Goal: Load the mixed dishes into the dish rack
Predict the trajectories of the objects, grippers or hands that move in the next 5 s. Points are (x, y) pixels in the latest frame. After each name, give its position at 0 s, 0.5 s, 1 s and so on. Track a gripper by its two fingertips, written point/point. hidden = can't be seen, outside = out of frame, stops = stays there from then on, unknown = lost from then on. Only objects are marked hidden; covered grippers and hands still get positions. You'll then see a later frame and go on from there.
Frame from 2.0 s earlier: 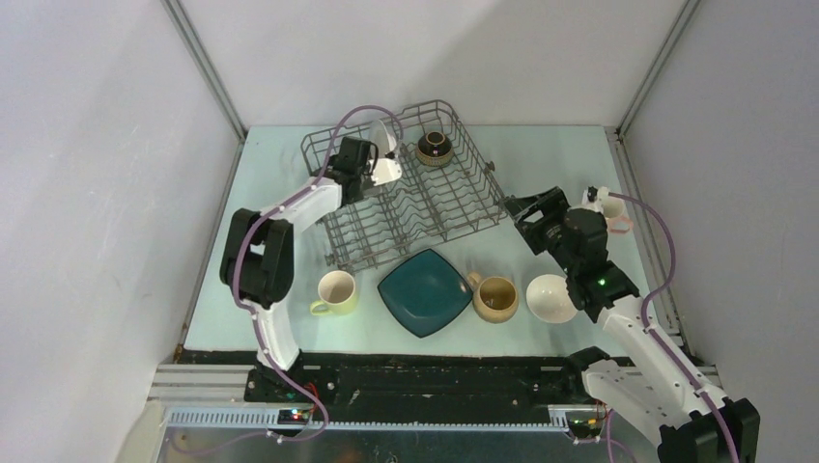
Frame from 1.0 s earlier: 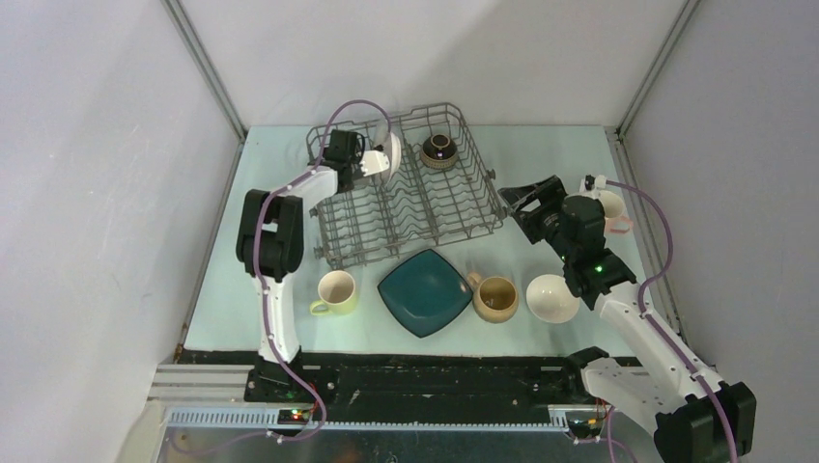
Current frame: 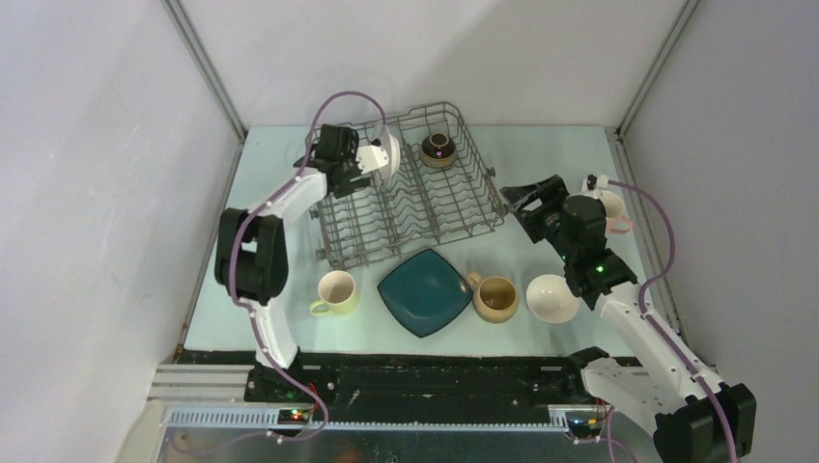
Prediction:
tan mug: (495, 298) (495, 298) (495, 298) (495, 298) (495, 298) (505, 279) (508, 257) (484, 224) (459, 215) (440, 211) (428, 211)
robot's left gripper: (330, 152)/(344, 183) (322, 138)/(357, 160) (325, 192)/(363, 191) (324, 231)/(359, 227) (324, 230)/(359, 226) (327, 240)/(361, 234) (343, 244)/(373, 232) (378, 237)/(392, 214) (394, 238)/(400, 209) (411, 226)/(410, 196) (419, 230)/(420, 210)
robot's right gripper: (504, 189)/(516, 209) (486, 195)/(504, 207) (474, 242)/(502, 243) (468, 289)/(491, 282) (472, 298)/(483, 294) (488, 282)/(488, 282) (494, 258)/(494, 258) (472, 233)/(472, 233) (449, 233)/(449, 233) (429, 232)/(429, 231) (423, 233)/(423, 233)

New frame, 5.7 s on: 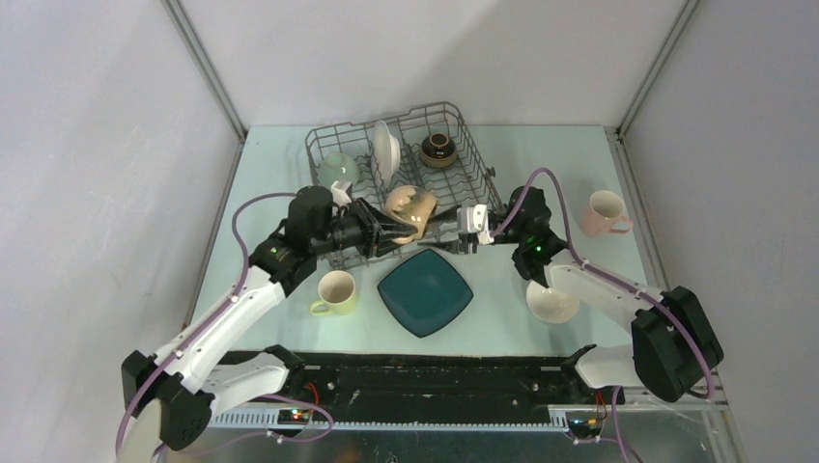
tan mug: (411, 211) (364, 192) (359, 180) (398, 162) (430, 160) (446, 155) (453, 158) (452, 162) stops
robot's left gripper: (414, 234)/(415, 230) (364, 219)/(368, 216) (357, 210)/(362, 209) (393, 189)/(398, 189) (421, 189)/(425, 190) (443, 175)/(447, 176) (446, 179)/(450, 180) (443, 185)/(447, 185) (439, 183)/(458, 185) (424, 174)/(456, 181) (381, 187)/(415, 195)
robot's right gripper: (416, 242)/(415, 223) (419, 235)/(430, 193) (466, 210)/(495, 201) (494, 223)/(528, 226) (502, 223)/(537, 228) (505, 223)/(540, 229) (505, 225)/(540, 231) (506, 225)/(541, 231) (505, 225)/(541, 231) (506, 227)/(541, 234) (514, 231)/(549, 239)

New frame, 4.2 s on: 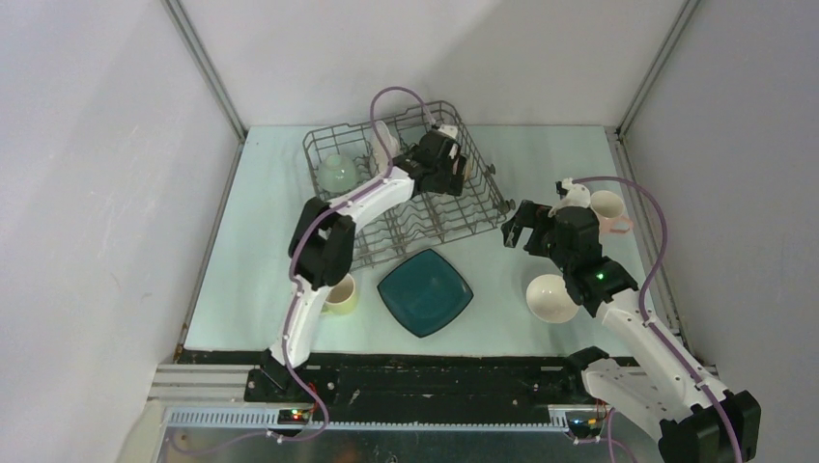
pink mug: (605, 214) (605, 214) (605, 214) (605, 214) (603, 214) (601, 216) (600, 218) (585, 197) (531, 153) (462, 159) (442, 162)
robot's left gripper: (430, 182)/(458, 187) (408, 169)/(442, 176) (362, 207)/(397, 214) (354, 248)/(386, 248) (356, 251)/(387, 252) (352, 252)/(383, 253) (352, 253)/(383, 254) (361, 251)/(390, 254) (394, 216)/(417, 229) (433, 168)/(448, 196) (444, 173)/(455, 197)
robot's right gripper: (505, 225)/(539, 231) (511, 229)/(546, 236) (517, 234)/(551, 244) (551, 236)/(583, 256) (558, 221)/(588, 244) (579, 185)/(611, 207) (580, 195)/(604, 210) (586, 191)/(587, 192) (537, 134)/(537, 136) (469, 138)/(469, 139) (444, 148)/(443, 150)

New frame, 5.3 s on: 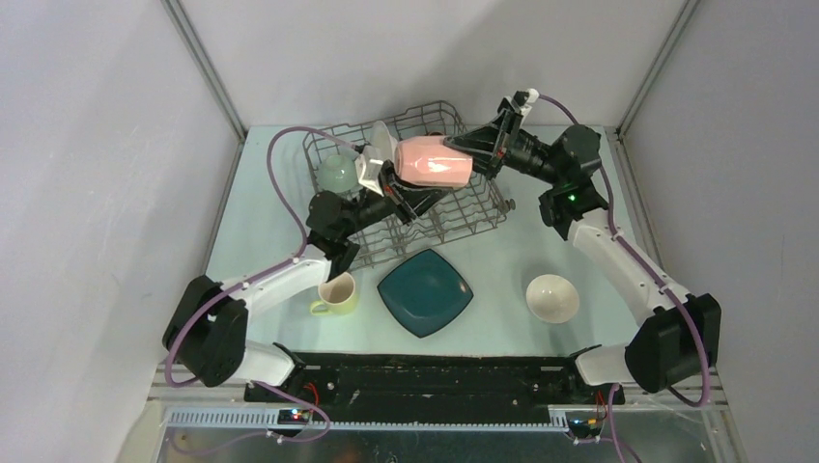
pink mug: (434, 164) (449, 168) (458, 168) (464, 183) (469, 187) (466, 193) (465, 194) (465, 194) hidden (465, 193) (465, 193)
robot's left gripper: (451, 183)/(453, 186) (454, 191)/(456, 194) (451, 185)/(454, 188) (453, 202)/(455, 204) (456, 203)/(459, 205) (453, 212)/(455, 214) (447, 199)/(472, 215) (455, 201)/(472, 214) (462, 189)/(483, 214) (488, 183)/(514, 214) (398, 200)/(435, 220)
robot's right gripper: (442, 143)/(442, 144) (498, 129)/(495, 154) (534, 153)/(544, 174) (536, 162)/(549, 182) (537, 164)/(550, 184) (538, 163)/(550, 184) (538, 164)/(550, 184) (537, 164)/(548, 184) (535, 164)/(545, 184) (537, 171)/(551, 190) (544, 207)/(569, 226)

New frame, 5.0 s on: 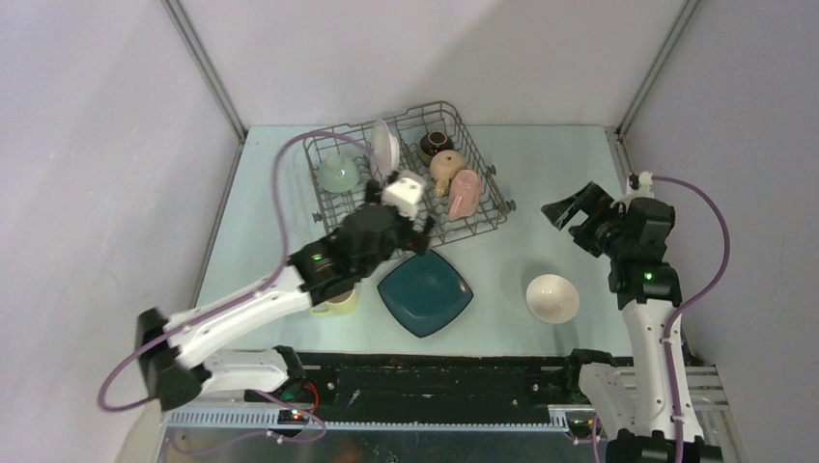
yellow mug: (337, 293) (337, 293) (337, 293) (337, 293) (336, 293) (337, 295) (344, 298) (349, 297) (354, 295) (359, 294) (363, 292)
white bowl: (552, 298) (552, 298) (552, 298) (552, 298) (552, 298) (552, 298) (552, 298) (550, 293) (548, 287) stops
robot's left gripper: (395, 200)/(432, 220) (316, 254)/(354, 250) (300, 284)/(335, 271) (303, 284)/(338, 271) (310, 296)/(337, 282) (323, 296)/(323, 296) (328, 300)/(328, 300) (348, 297)/(348, 297) (348, 295)/(348, 295) (343, 294)/(343, 294) (351, 289)/(351, 289)
robot's right gripper: (544, 208)/(569, 227) (540, 238)/(570, 261) (537, 255)/(565, 274) (532, 267)/(557, 283) (530, 267)/(554, 284) (525, 267)/(549, 283) (525, 266)/(547, 281) (528, 274)/(528, 274) (500, 258)/(527, 268) (456, 276)/(480, 278) (448, 277)/(468, 280)

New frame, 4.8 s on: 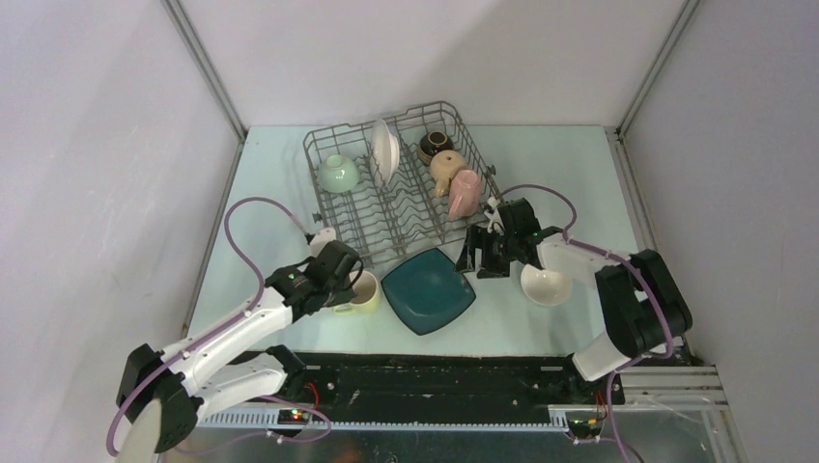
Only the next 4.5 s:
yellow mug: (361, 293) (366, 289) (376, 287) (379, 289) (389, 290) (406, 288) (412, 289) stops
teal square plate: (427, 292) (429, 290) (422, 290) (453, 291) (472, 253) (473, 186) (469, 177) (456, 176) (429, 174) (421, 186)
robot's left gripper: (347, 291)/(347, 291) (353, 288)/(353, 288) (363, 285)/(363, 285) (370, 288)/(370, 288) (372, 288)/(372, 288) (393, 285)/(394, 285) (388, 281)/(406, 280) (352, 258)/(378, 253) (295, 249)/(319, 237) (294, 253)/(318, 241)
robot's right gripper: (453, 271)/(475, 275) (446, 282)/(459, 285) (438, 286)/(441, 287) (467, 293)/(468, 293) (499, 244)/(500, 244) (498, 182)/(500, 182) (491, 175)/(493, 175) (476, 175)/(477, 175) (444, 169)/(445, 169) (436, 182)/(438, 182)

